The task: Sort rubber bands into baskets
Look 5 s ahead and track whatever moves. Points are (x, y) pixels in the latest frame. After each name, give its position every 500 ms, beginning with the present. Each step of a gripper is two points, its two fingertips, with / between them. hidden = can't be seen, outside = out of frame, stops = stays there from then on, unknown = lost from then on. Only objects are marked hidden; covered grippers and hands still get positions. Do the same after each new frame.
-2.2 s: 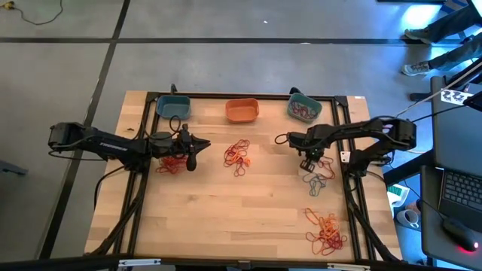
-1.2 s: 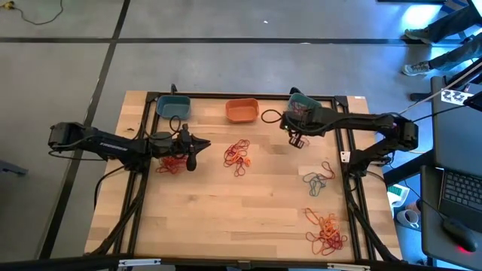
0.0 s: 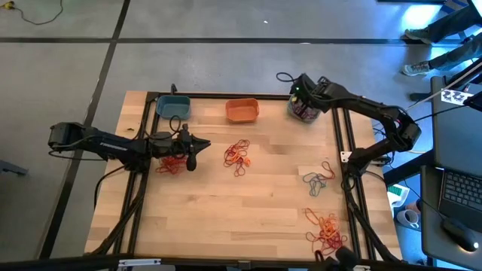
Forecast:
robot's right gripper: (309, 98)/(310, 97) (307, 102)/(308, 102) (302, 101)/(303, 100) (301, 106)/(305, 102) (303, 118)/(308, 112) (302, 138)/(306, 132) (306, 157)/(310, 150) (316, 166)/(321, 160) (318, 165)/(323, 160) (320, 167)/(325, 162) (322, 166)/(323, 166)

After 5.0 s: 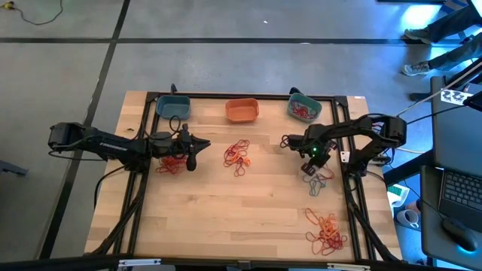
red rubber band: (327, 171) (321, 166) (307, 151) (299, 139) (294, 129) (290, 121) (289, 118) (289, 119) (289, 119) hidden hidden
robot's right gripper: (322, 166)/(323, 166) (311, 156)/(311, 155) (303, 133)/(303, 133) (298, 121)/(298, 120) (296, 110)/(296, 110) (300, 103)/(300, 103) (305, 94)/(305, 94) (298, 104)/(298, 104) (288, 117)/(291, 114) (281, 128)/(286, 122) (282, 131)/(287, 126)

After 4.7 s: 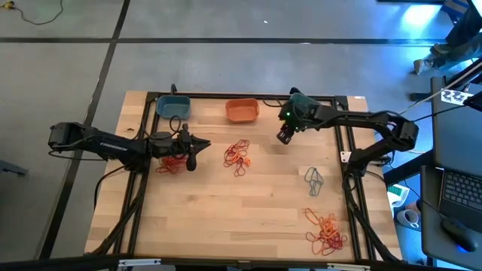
robot's right gripper: (282, 129)/(286, 123) (284, 131)/(289, 126) (286, 130)/(292, 125) (288, 130)/(289, 129) (289, 127)/(289, 127) (294, 110)/(294, 110) (309, 96)/(309, 96) (311, 103)/(311, 102) (298, 114)/(303, 110) (268, 132)/(270, 127) (254, 157)/(255, 150)

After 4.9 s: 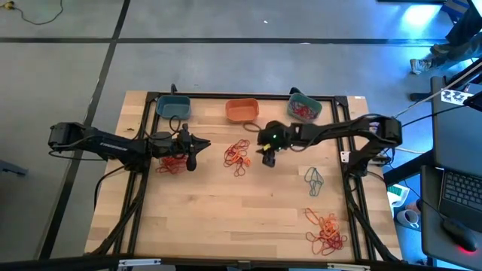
red rubber band: (241, 147) (241, 147) (242, 146) (243, 146) (244, 145) (244, 145) (245, 145) hidden hidden hidden (304, 114)
robot's right gripper: (256, 153)/(257, 146) (243, 161)/(244, 154) (246, 143)/(249, 137) (248, 142)/(249, 139) (251, 136)/(251, 135) (249, 141)/(251, 138) (251, 140)/(252, 140) (258, 135)/(259, 134) (273, 124)/(274, 124) (296, 111)/(297, 111) (307, 100)/(307, 99)

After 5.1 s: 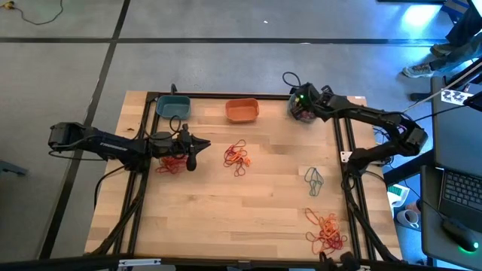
red rubber band: (237, 148) (237, 148) (237, 148) (237, 148) (237, 148) (237, 148) (237, 148) (237, 148) (238, 148) (244, 146) (255, 140)
robot's right gripper: (307, 100)/(307, 100) (304, 105)/(309, 102) (282, 112)/(288, 106) (263, 121)/(268, 115) (248, 142)/(250, 134) (244, 144)/(246, 138) (244, 145)/(247, 138) (245, 145)/(247, 140) (246, 143)/(246, 143) (254, 136)/(254, 136) (259, 132)/(259, 132)

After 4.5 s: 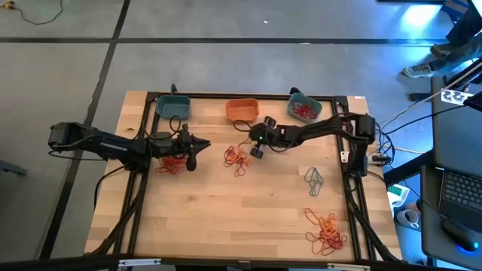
red rubber band: (244, 146) (255, 140) (267, 134) (277, 128) (282, 124) (288, 119) (300, 110) (303, 109) (303, 111) stops
robot's right gripper: (254, 136)/(254, 136) (259, 132)/(259, 132) (275, 121)/(275, 121) (288, 108)/(288, 108) (294, 105)/(294, 105) (295, 103)/(295, 103) (303, 92)/(303, 92) (308, 87)/(308, 87) (310, 93)/(310, 93) (306, 105)/(310, 102) (281, 115)/(286, 109)

